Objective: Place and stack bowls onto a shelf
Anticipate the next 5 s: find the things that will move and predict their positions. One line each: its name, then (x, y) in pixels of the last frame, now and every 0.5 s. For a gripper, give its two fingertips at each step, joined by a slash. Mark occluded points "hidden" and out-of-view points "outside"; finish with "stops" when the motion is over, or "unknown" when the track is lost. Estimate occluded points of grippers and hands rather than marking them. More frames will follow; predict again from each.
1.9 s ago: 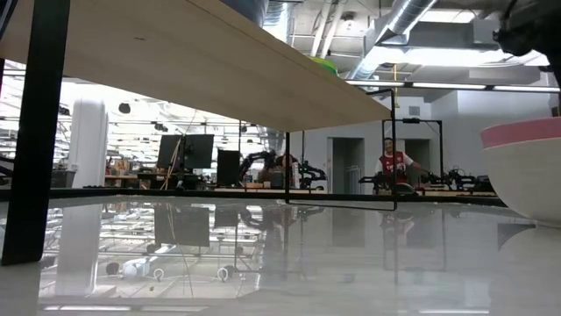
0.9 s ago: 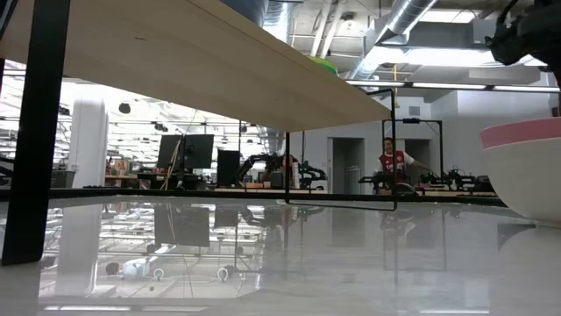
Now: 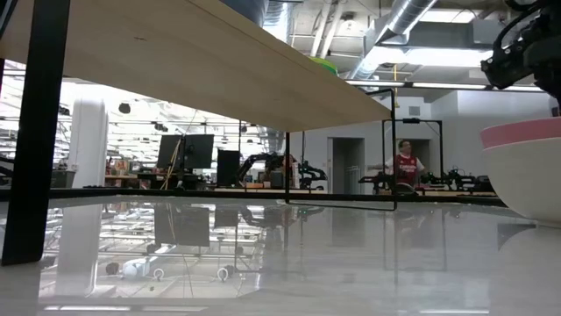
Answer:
pink bowl: (536, 154) (533, 147) (527, 128) (507, 67) (465, 35) (423, 3) (382, 1) (365, 1) (359, 0) hidden hidden
white bowl: (535, 179) (532, 173) (528, 170) (522, 176) stops

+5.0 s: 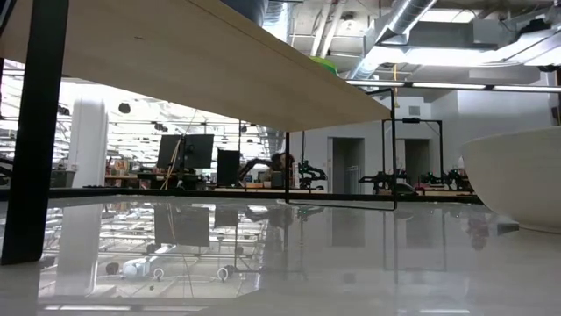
blue-gray bowl: (245, 8) (245, 8) (245, 8) (245, 8) (245, 8) (245, 8) (245, 8) (245, 8) (250, 10) (256, 13) (258, 14)

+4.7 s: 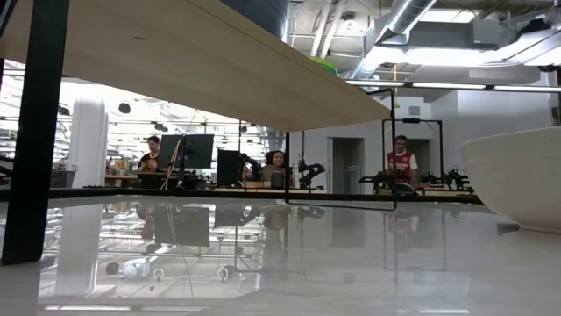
black robot gripper: outside outside outside outside outside (436, 49)/(442, 49) (558, 104)/(559, 104) outside outside outside outside

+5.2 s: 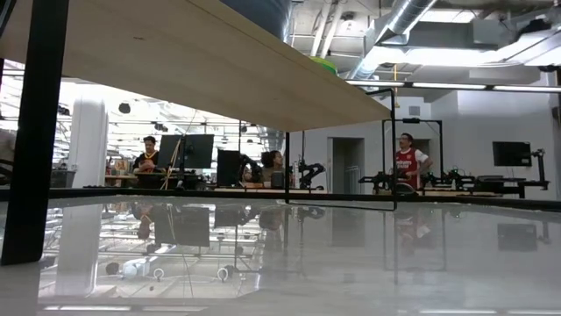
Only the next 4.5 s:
white bowl: hidden hidden hidden hidden hidden hidden (392, 0) (370, 8) (352, 11) (338, 5)

